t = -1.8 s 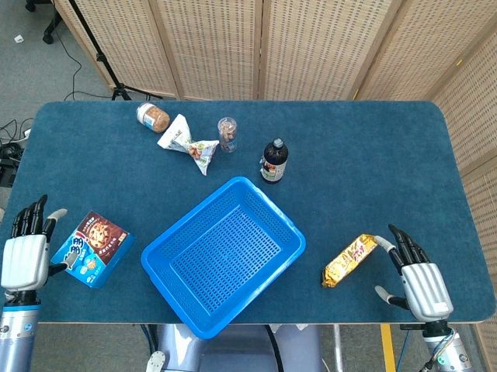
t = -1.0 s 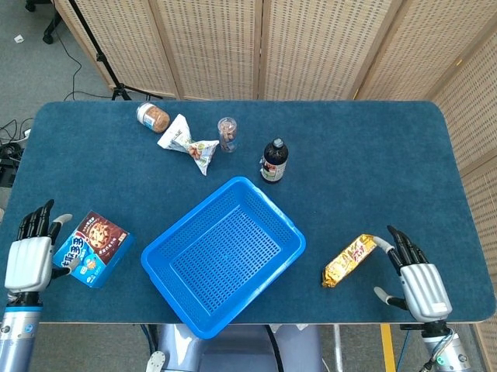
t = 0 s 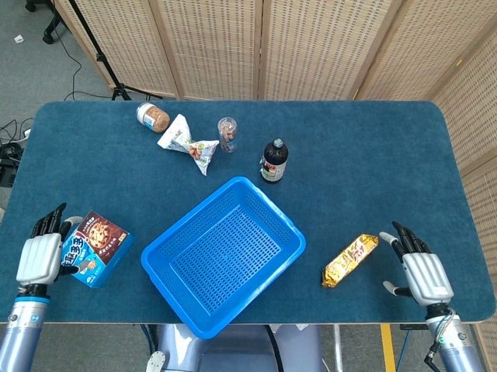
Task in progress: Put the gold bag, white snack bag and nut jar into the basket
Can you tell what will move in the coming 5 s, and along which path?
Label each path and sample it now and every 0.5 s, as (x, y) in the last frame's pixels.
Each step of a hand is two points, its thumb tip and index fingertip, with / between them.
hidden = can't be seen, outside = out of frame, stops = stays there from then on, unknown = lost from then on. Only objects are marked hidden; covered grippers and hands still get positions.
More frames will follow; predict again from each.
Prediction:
gold foil bag: (349, 260) (349, 260) (349, 260) (349, 260) (352, 261) (349, 261) (345, 259) (341, 256) (339, 243) (334, 222) (311, 213)
left robot hand: (89, 261)/(82, 219) (92, 263)/(85, 219) (96, 267)/(92, 224) (101, 271)/(98, 228) (102, 272)/(99, 229) (102, 271)/(99, 228) (101, 271)/(97, 227) (100, 270)/(96, 226) (98, 269)/(96, 226) (95, 267)/(91, 224) (94, 267)/(90, 223)
right robot hand: (384, 282)/(381, 233) (382, 288)/(374, 240) (366, 286)/(355, 240) (355, 287)/(343, 242) (351, 283)/(342, 249) (348, 281)/(339, 251) (343, 278)/(335, 250) (340, 269)/(338, 248) (343, 257)/(339, 236) (342, 239)/(334, 215) (319, 231)/(307, 205)

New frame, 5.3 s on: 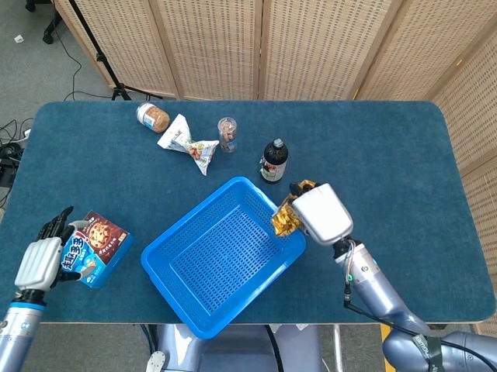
gold foil bag: (294, 209) (245, 253) (215, 258) stops
left robot hand: (94, 267)/(89, 223) (95, 267)/(89, 224) (95, 268)/(91, 225) (98, 269)/(94, 226) (101, 271)/(98, 228) (101, 271)/(98, 228) (96, 267)/(92, 225) (105, 251)/(105, 211) (132, 207)/(137, 167) (164, 182)/(172, 144) (180, 170)/(189, 131)
right robot hand: (301, 229)/(288, 200) (288, 238)/(272, 210) (294, 248)/(278, 208) (343, 265)/(339, 210) (372, 282)/(378, 228) (373, 278)/(380, 225) (364, 265)/(370, 212) (383, 266)/(394, 213) (393, 261)/(408, 209) (404, 258)/(422, 207) (410, 256)/(431, 205)

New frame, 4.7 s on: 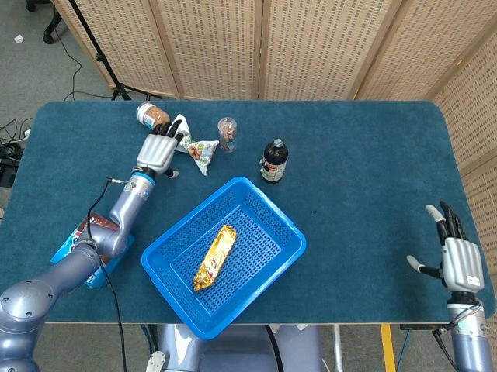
white snack bag: (189, 144) (189, 144) (186, 146) (181, 150) (187, 142) (218, 153) (245, 181) (253, 217) (250, 241) stops
left robot hand: (178, 174)/(187, 134) (182, 168)/(191, 129) (182, 173)/(190, 142) (179, 166)/(185, 143) (184, 157)/(189, 135) (212, 168)/(217, 143) (235, 193)/(243, 167) (242, 218)/(251, 195) (236, 231)/(249, 207) (215, 207)/(229, 167) (192, 178)/(198, 130)

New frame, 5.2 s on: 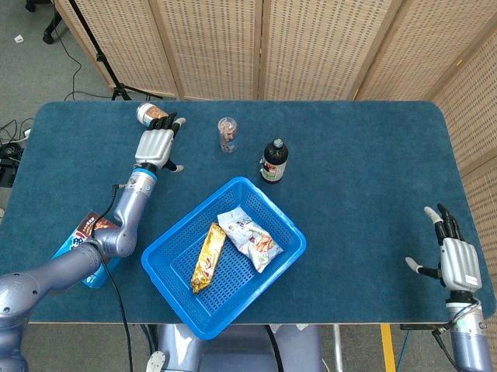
clear nut jar with blue label: (228, 135) (228, 135) (228, 135) (228, 135) (227, 134) (224, 133) (221, 138) (216, 154) (214, 163) stops
left robot hand: (182, 168)/(185, 120) (199, 168)/(201, 122) (211, 167)/(214, 122) (216, 165)/(221, 119) (216, 169)/(224, 119) (208, 170)/(217, 119) (197, 179)/(211, 130) (168, 197)/(186, 149) (157, 193)/(171, 143) (176, 182)/(179, 134) (205, 178)/(195, 133)
right robot hand: (406, 259)/(426, 208) (410, 258)/(430, 208) (413, 258)/(434, 209) (416, 257)/(437, 209) (417, 257)/(439, 208) (416, 257)/(439, 207) (413, 256)/(435, 206) (409, 256)/(431, 205) stops

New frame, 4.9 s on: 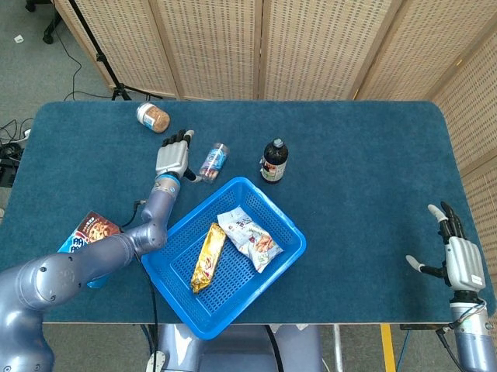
clear nut jar with blue label: (214, 163) (214, 163) (215, 161) (216, 159) (216, 158) (214, 158) (211, 158) (205, 153) (194, 142) (191, 133) (200, 132)
left robot hand: (201, 178)/(193, 132) (220, 177)/(202, 136) (216, 175)/(194, 136) (220, 172)/(206, 139) (221, 172)/(211, 143) (213, 175)/(205, 149) (205, 175)/(197, 151) (198, 169)/(192, 147) (194, 153)/(188, 131) (194, 144)/(189, 120) (200, 144)/(198, 119)

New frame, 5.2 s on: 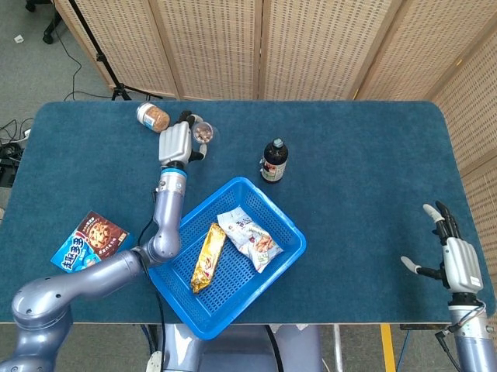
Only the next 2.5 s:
clear nut jar with blue label: (205, 133) (192, 144) (201, 171) (220, 205) (229, 242) (221, 288)
left robot hand: (204, 145)/(202, 120) (190, 157)/(190, 129) (196, 186)/(201, 156) (212, 218)/(222, 189) (216, 239)/(228, 204) (196, 246)/(211, 192)
right robot hand: (401, 257)/(424, 205) (398, 260)/(419, 206) (396, 261)/(417, 206) (397, 261)/(418, 207) (397, 262)/(417, 207) (395, 263)/(414, 208)

